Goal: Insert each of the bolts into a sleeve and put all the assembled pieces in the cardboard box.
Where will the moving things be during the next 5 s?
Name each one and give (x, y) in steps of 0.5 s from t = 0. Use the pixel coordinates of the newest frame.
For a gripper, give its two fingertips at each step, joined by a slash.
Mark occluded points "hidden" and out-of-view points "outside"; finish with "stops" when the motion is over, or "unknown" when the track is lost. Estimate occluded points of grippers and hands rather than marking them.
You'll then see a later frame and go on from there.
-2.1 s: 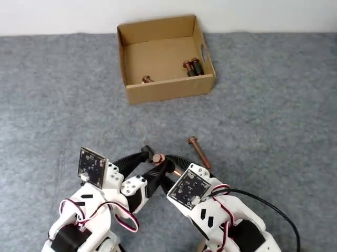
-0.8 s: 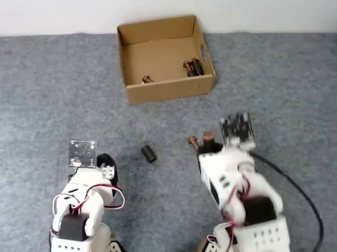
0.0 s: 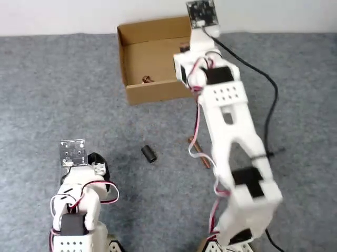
copper bolt: (186, 56) (176, 51) (176, 66) hidden hidden hidden (174, 72) stops
black sleeve: (186, 54) (176, 48) hidden hidden hidden hidden (174, 77) stops
left gripper: (93, 154)/(96, 154) (96, 154)/(100, 154) (96, 154)/(100, 154) (96, 154)/(100, 154) (93, 154)/(96, 154) (92, 154)/(95, 154) (92, 154)/(95, 154) (92, 154)/(95, 154) (92, 154)/(95, 154) (93, 154)/(96, 154) (100, 154)/(104, 154)
right gripper: (180, 56)/(192, 53) (171, 51)/(182, 49) (171, 71)/(182, 69) (174, 69)/(190, 66) (169, 67)/(187, 63) (146, 97)/(163, 90) (139, 150)/(154, 142) (141, 160)/(154, 151) (141, 157)/(152, 150) (156, 154)/(166, 150) (203, 156)/(214, 156)

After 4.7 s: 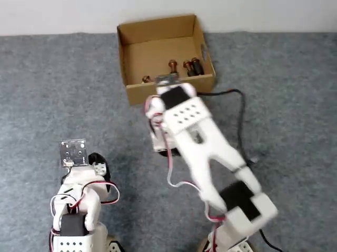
black sleeve: hidden hidden (252, 169) (254, 167) (256, 167) (258, 168) (259, 168) (259, 168) (257, 168) (255, 167) (250, 166)
copper bolt: hidden (200, 152) (200, 152) (200, 152) (200, 152) (200, 152) (199, 152) (196, 152) (192, 149) (186, 144) (179, 141)
left gripper: (94, 154)/(97, 154) (105, 154)/(108, 154) (114, 149)/(117, 149) (130, 143)/(134, 144) (152, 144)/(160, 144) (174, 146)/(185, 144) (192, 146)/(205, 144) (191, 145)/(202, 144) (188, 140)/(197, 140) (182, 134)/(191, 134) (176, 129)/(185, 130)
right gripper: (166, 154)/(176, 150) (229, 158)/(240, 160) (245, 168)/(256, 171) (244, 166)/(260, 173) (246, 166)/(262, 174) (248, 166)/(263, 174) (249, 166)/(264, 174) (249, 166)/(264, 174) (247, 166)/(262, 174) (245, 166)/(260, 173) (240, 166)/(256, 172)

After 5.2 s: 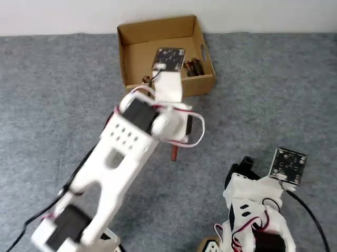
black sleeve: (245, 165) (236, 164) (201, 162) (190, 166) (179, 170) (173, 173) (174, 174) (174, 175) (176, 176) (178, 176) (185, 171)
copper bolt: (176, 143) (152, 146) (136, 149) (143, 149) (150, 150) (156, 154) (163, 163) (169, 171) (175, 176) (179, 177) (186, 172)
left gripper: (173, 129)/(182, 130) (148, 137)/(157, 138) (131, 140)/(142, 140) (134, 140)/(146, 139) (137, 140)/(150, 139) (142, 143)/(155, 143) (149, 153)/(161, 154) (156, 163)/(168, 166) (160, 167)/(174, 173) (157, 165)/(176, 175) (134, 158)/(157, 169)
right gripper: (236, 165)/(252, 171) (227, 165)/(243, 169) (194, 166)/(208, 162) (183, 170)/(196, 163) (173, 174)/(184, 164) (167, 177)/(177, 165) (167, 177)/(177, 166) (168, 178)/(177, 166) (168, 178)/(178, 166) (168, 177)/(179, 165) (176, 172)/(188, 162)

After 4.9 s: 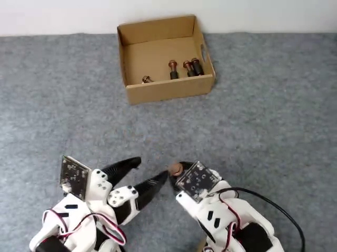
black sleeve: (180, 174) (205, 160) (204, 114) (203, 67) hidden hidden hidden hidden hidden (182, 74) (182, 74)
copper bolt: (181, 175) (206, 160) (205, 114) (204, 68) (197, 55) (187, 65) hidden hidden hidden (182, 74) (182, 74)
left gripper: (141, 160)/(168, 173) (110, 152)/(113, 154) (108, 156)/(111, 157) (107, 160)/(110, 161) (106, 161)/(109, 162) (106, 161)/(109, 162) (105, 166)/(108, 167) (104, 170)/(107, 171) stops
right gripper: (171, 175)/(182, 163) (197, 157)/(211, 156) (197, 114)/(210, 112) (197, 70)/(209, 68) (190, 58)/(202, 56) (181, 67)/(193, 65) (176, 69)/(190, 65) (175, 65)/(191, 60) (182, 63)/(199, 59) (194, 64)/(210, 62) (245, 100)/(258, 102)

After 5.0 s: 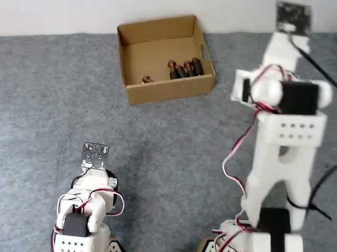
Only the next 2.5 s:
right gripper: (245, 100)/(258, 102) (259, 131)/(269, 134) (245, 153)/(252, 153) (234, 171)/(238, 170) (233, 181)/(237, 180) (234, 185)/(237, 185)

